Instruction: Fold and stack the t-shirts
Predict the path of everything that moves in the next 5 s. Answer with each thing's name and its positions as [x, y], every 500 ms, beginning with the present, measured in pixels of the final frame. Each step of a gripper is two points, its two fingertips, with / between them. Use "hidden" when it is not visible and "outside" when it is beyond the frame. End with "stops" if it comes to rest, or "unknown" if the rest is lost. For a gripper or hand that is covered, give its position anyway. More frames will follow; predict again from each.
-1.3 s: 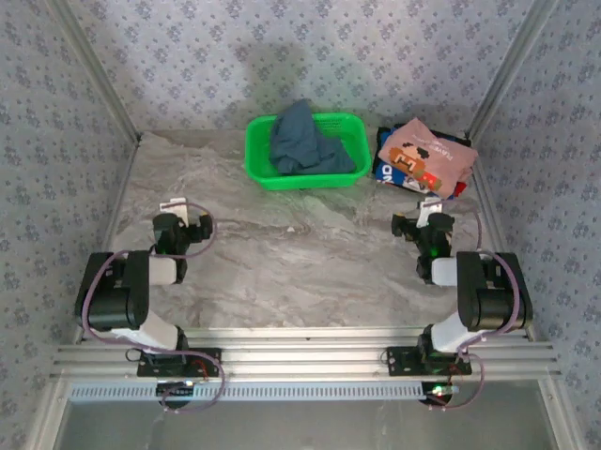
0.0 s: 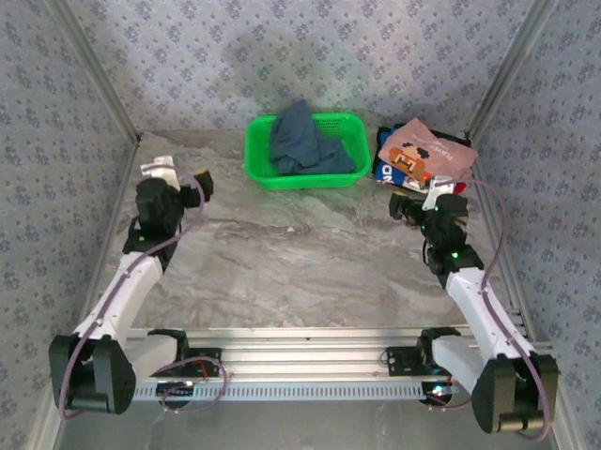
green plastic basket: [307, 151] [305, 163] [304, 176] [302, 188] [299, 208] [251, 196] [182, 185] [155, 181] [156, 177] stops
slate blue t-shirt: [305, 144] [304, 157] [303, 170] [301, 183] [298, 197] [273, 164] [309, 141] [325, 183] [321, 211] [316, 222] [317, 221]
robot's left gripper: [167, 178]/[202, 172] [224, 163]/[249, 152] [246, 179]/[256, 174] [243, 216]/[247, 214] [244, 246]/[247, 242] [219, 239]/[222, 235] [168, 238]/[169, 233] [156, 232]/[156, 227] [159, 235]/[157, 203] [201, 213]/[215, 182] [237, 242]/[263, 232]
robot's right gripper: [399, 194]/[433, 198] [340, 194]/[369, 197] [316, 170]/[345, 173] [296, 169]/[325, 169] [292, 193]/[297, 194] [283, 146]/[284, 146] [334, 73]/[335, 73] [320, 135]/[321, 135] [312, 186]/[312, 186] [335, 199]/[336, 200] [337, 177]/[350, 196]

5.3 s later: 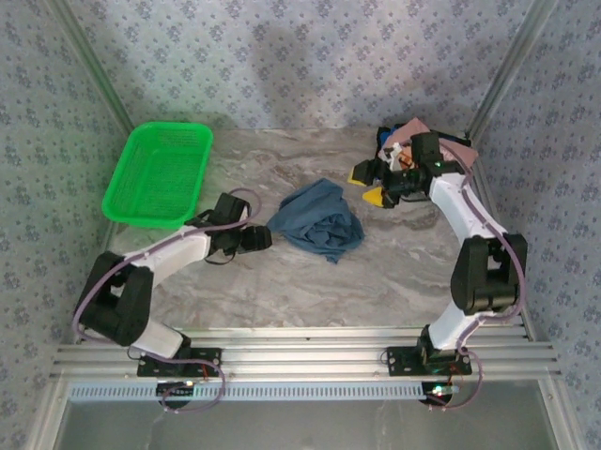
slate blue t-shirt: [317, 220] [319, 220] [320, 220] [320, 219] [320, 219] [319, 219] [311, 211] [306, 207] [307, 209] [304, 209] [299, 194]
robot's left gripper: [244, 245]/[267, 241] [254, 238]/[273, 235] [255, 223]/[272, 220] [258, 218]/[274, 216] [259, 211]/[274, 209] [267, 208]/[269, 208] [272, 160]/[272, 160] [271, 147]/[271, 147] [266, 150]/[266, 150] [256, 153]/[256, 153] [210, 142]/[210, 142]
robot's right gripper: [349, 180]/[363, 196] [354, 197]/[368, 213] [354, 211]/[369, 227] [354, 214]/[369, 231] [353, 216]/[367, 233] [351, 217]/[366, 233] [341, 240]/[360, 253] [313, 240]/[331, 247] [308, 242]/[321, 248] [315, 231]/[319, 233] [335, 184]/[336, 185]

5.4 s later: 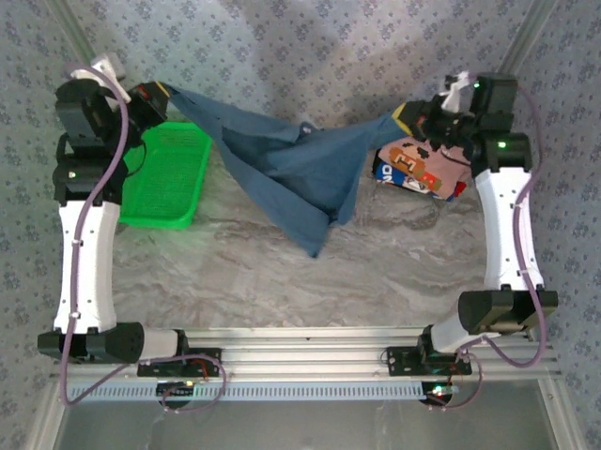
slate blue t-shirt: [295, 166] [305, 154] [336, 150] [309, 192] [325, 167] [395, 183] [371, 224] [306, 233] [304, 230] [300, 223] [298, 216]
robot's left gripper: [159, 88]/[159, 88] [146, 55]/[146, 55] [166, 75]/[166, 75] [192, 145]/[192, 145] [216, 129]/[216, 129] [327, 124]/[327, 124] [247, 176]/[247, 176] [196, 217]/[196, 217] [194, 232]/[194, 232] [201, 219]/[201, 219] [204, 238]/[204, 238]
robot's right gripper: [395, 115]/[395, 116] [430, 76]/[430, 77] [471, 56]/[471, 57] [379, 97]/[379, 98] [384, 90]/[384, 90] [525, 45]/[525, 46] [367, 94]/[367, 95] [300, 137]/[313, 140] [336, 236]/[363, 240] [342, 252]/[368, 260] [334, 210]/[360, 215]

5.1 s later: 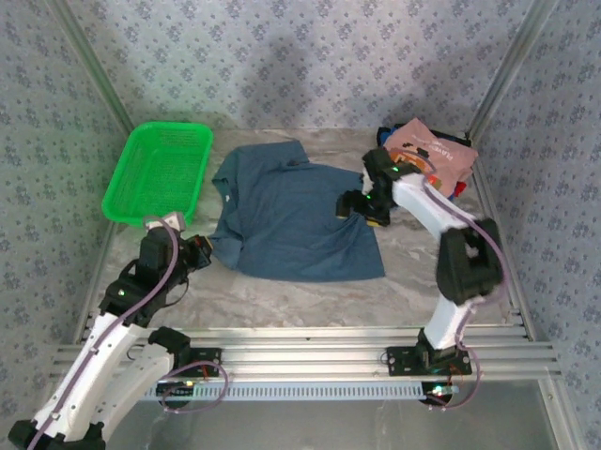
slate blue t-shirt: [298, 215] [297, 215] [297, 215] [298, 216] [299, 216] [295, 212] [305, 193] [312, 153] [300, 129] [285, 154] [269, 182]
robot's left gripper: [206, 242]/[206, 242] [203, 255]/[203, 255] [200, 258]/[200, 258] [199, 259]/[199, 259] [200, 260]/[200, 260] [199, 260]/[199, 260] [186, 203]/[186, 203] [163, 93]/[163, 93] outside outside [55, 2]/[55, 2]
robot's right gripper: [341, 216]/[368, 223] [362, 263]/[383, 276] [368, 258]/[384, 272] [375, 262]/[390, 276] [373, 266]/[389, 279] [383, 268]/[384, 268] [410, 173]/[411, 174] [452, 71]/[452, 72] [506, 12]/[506, 13] [491, 43]/[491, 44] [473, 80]/[473, 80]

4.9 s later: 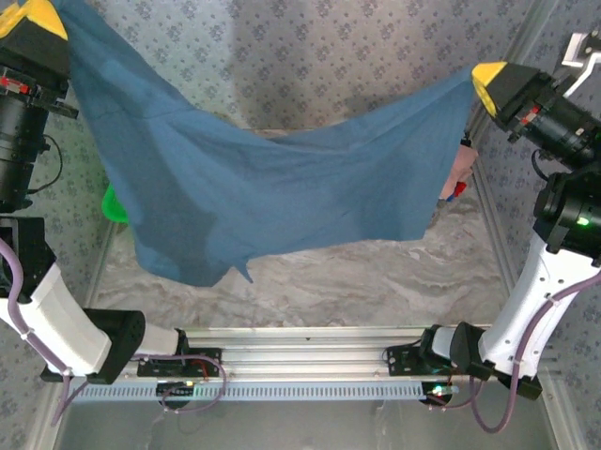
slate blue t-shirt: [265, 175] [286, 209] [305, 231] [315, 234] [319, 224] [316, 215] [285, 175] [292, 174] [329, 205] [315, 182] [288, 147]
robot's left gripper: outside [146, 74]/[146, 74] [201, 127]/[201, 127] [217, 145]/[217, 145] [216, 138]/[216, 138] [217, 132]/[217, 132] [152, 71]/[152, 71] [117, 60]/[117, 60] [191, 99]/[191, 99] [240, 127]/[240, 127] [166, 42]/[166, 42]
robot's right gripper: [479, 69]/[479, 70] [450, 131]/[450, 132] [439, 180]/[439, 180] [433, 174]/[434, 175] [444, 162]/[445, 163] [433, 154]/[434, 154] [462, 112]/[463, 112] [474, 142]/[474, 142] [475, 171]/[475, 171] [464, 179]/[464, 179] [488, 126]/[489, 126]

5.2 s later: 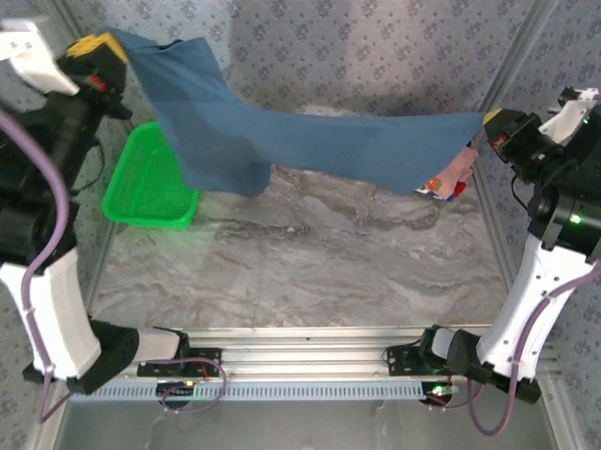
slate blue t-shirt: [277, 132] [284, 182] [310, 222] [315, 226] [319, 223] [323, 227] [326, 231] [323, 234] [319, 237] stops
robot's left gripper: [113, 36]/[113, 36] [95, 35]/[95, 35] [211, 101]/[211, 101] [227, 140]/[227, 140] [223, 146]/[223, 146] [224, 177]/[224, 177] [223, 192]/[223, 192] [223, 203]/[223, 203] [224, 206]/[224, 206] [228, 220]/[228, 220] [229, 231]/[229, 231]
robot's right gripper: [490, 117]/[491, 118] [503, 107]/[503, 108] [455, 152]/[455, 152] [435, 166]/[435, 166] [435, 172]/[436, 172] [435, 186]/[436, 186] [449, 169]/[449, 169] [438, 172]/[439, 172] [441, 192]/[442, 192] [439, 212]/[440, 212] [440, 214]/[440, 214]

